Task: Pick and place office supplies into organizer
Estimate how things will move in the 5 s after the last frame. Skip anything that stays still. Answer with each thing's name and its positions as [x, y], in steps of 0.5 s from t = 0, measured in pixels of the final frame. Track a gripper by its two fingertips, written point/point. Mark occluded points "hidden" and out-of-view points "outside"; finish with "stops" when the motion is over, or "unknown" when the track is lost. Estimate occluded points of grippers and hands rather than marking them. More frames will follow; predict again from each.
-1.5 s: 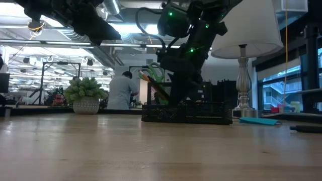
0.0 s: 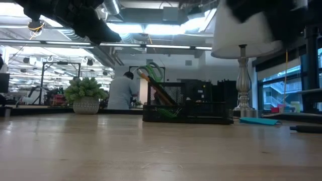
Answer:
black binder clip: hidden hidden hidden hidden hidden hidden hidden hidden [176, 67] [173, 83] [170, 102]
robot's right gripper: [272, 42]/[283, 52] outside outside outside outside outside outside outside [199, 59]/[199, 59] [175, 76]/[175, 76] [175, 102]/[175, 102]

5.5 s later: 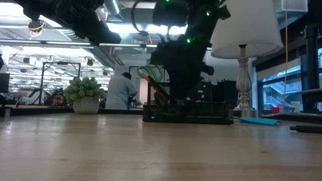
black pen: [312, 129] [312, 129] [312, 129] [312, 129] [312, 129] hidden hidden hidden [305, 128] stops
robot's left gripper: [120, 42]/[118, 40] [119, 43]/[118, 41] [118, 45]/[117, 43] [118, 45]/[117, 43] [119, 47]/[119, 44] [120, 48]/[120, 45] [119, 48]/[120, 45] [139, 64]/[139, 62] [143, 77]/[143, 75] [144, 74]/[145, 72] [144, 74]/[144, 71]
robot's right gripper: [172, 100]/[179, 100] [193, 60]/[198, 62] [272, 33]/[272, 36] outside outside outside outside outside outside outside outside

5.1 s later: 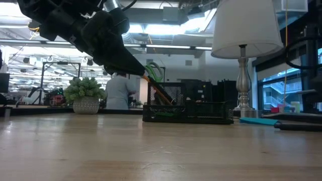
black pen: [305, 128] [305, 128] [305, 128] [305, 128] [304, 128] [303, 128] [301, 128] [276, 124] [259, 124] [258, 127] [256, 127]
robot's left gripper: [144, 74]/[144, 71] [144, 74]/[144, 71] [144, 74]/[144, 71] [144, 74]/[144, 71] [144, 74]/[144, 71] [145, 73]/[145, 71] [150, 63]/[150, 60] [188, 61]/[188, 58] [187, 93]/[187, 93] [188, 92]/[187, 91] [211, 107]/[214, 108]
robot's right gripper: outside outside outside outside outside outside outside [321, 139]/[319, 138] [302, 144]/[300, 143] stops

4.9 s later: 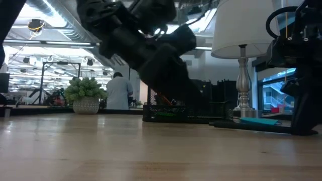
black pen: [257, 127] [256, 127] [256, 127] [256, 127] [254, 123] [226, 91] [184, 54] [160, 64] [161, 73] [162, 83] [162, 89]
robot's left gripper: [207, 106]/[208, 106] [220, 121]/[223, 123] [218, 127]/[221, 129] [220, 127]/[221, 128] [220, 127]/[221, 127] [205, 93]/[205, 92] [161, 46]/[160, 47] [143, 51]/[142, 52] [151, 60]/[149, 62] [157, 70]/[154, 72] [161, 67]/[155, 72]
robot's right gripper: [300, 144]/[298, 143] [299, 144]/[298, 143] [299, 144]/[297, 143] [295, 142]/[294, 142] [304, 142]/[289, 138] [282, 90]/[277, 84] [275, 83]/[274, 85] [265, 84]/[265, 85] [258, 83]/[261, 83] [254, 83]/[258, 83] [253, 83]/[257, 83]

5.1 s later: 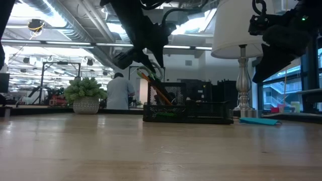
blue sticky note pad: [260, 121] [260, 121] [260, 121] [260, 121] [256, 122] [261, 124] [279, 128] [246, 129] [213, 129] [200, 129] [200, 129]
robot's left gripper: [161, 67]/[155, 72] [159, 46]/[157, 51] [150, 34]/[150, 32] [143, 45]/[144, 43] [143, 45]/[144, 43] [143, 45]/[144, 43] [143, 45]/[144, 43] [144, 45]/[144, 43] [154, 79]/[153, 78] [173, 103]/[172, 103] [175, 131]/[176, 132]
robot's right gripper: [253, 83]/[257, 83] [257, 88]/[267, 92] [248, 90]/[261, 95] [247, 103]/[263, 105] [251, 125]/[268, 122] [252, 130]/[268, 129] [271, 130]/[289, 130] [248, 136]/[269, 137] [201, 136]/[223, 137] [188, 131]/[211, 134] [188, 131]/[211, 134]

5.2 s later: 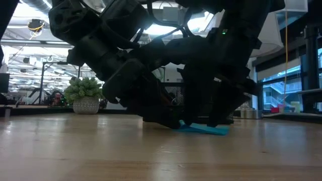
blue sticky note pad: [200, 129] [202, 129] [203, 129] [204, 128] [204, 128] [205, 128] [205, 124] [205, 120] [206, 102] [195, 67] [198, 68]
robot's left gripper: [175, 132]/[175, 133] [172, 134]/[172, 136] [170, 138]/[170, 139] [165, 142]/[166, 141] [167, 141]/[166, 141] [169, 139]/[168, 139] [169, 139]/[169, 139] [168, 132]/[168, 132] [114, 110]/[111, 107] [105, 33]/[101, 28] [92, 12]/[90, 9]
robot's right gripper: [188, 131]/[211, 134] [195, 96]/[210, 95] [227, 77]/[223, 68] [278, 131]/[253, 110] [252, 136]/[231, 112] [229, 138]/[212, 114] [227, 135]/[217, 122] [226, 129]/[224, 126] [225, 114]/[224, 113] [205, 64]/[205, 63] [208, 66]/[209, 66]

